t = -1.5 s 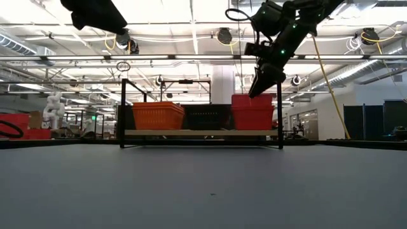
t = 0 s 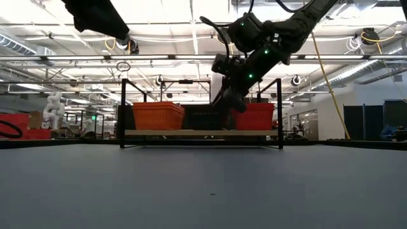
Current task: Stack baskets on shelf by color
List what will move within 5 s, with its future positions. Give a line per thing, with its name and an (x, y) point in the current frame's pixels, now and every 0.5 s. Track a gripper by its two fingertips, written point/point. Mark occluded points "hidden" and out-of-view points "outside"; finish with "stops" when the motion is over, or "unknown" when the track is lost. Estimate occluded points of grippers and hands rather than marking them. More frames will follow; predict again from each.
robot's left gripper: (129, 38)/(131, 33) (121, 46)/(124, 41) (122, 43)/(124, 39) (125, 62)/(127, 59) (116, 81)/(116, 78) (118, 81)/(118, 78) (108, 86)/(107, 84) (102, 93)/(100, 91) stops
robot's right gripper: (211, 109)/(212, 104) (219, 109)/(219, 104) (218, 77)/(217, 77) (266, 11)/(261, 19) (305, 22)/(298, 30) (319, 22)/(310, 29) (320, 29)/(311, 36) (339, 6)/(326, 14) (343, 17)/(330, 24) (342, 20)/(329, 28) (342, 20)/(329, 28)

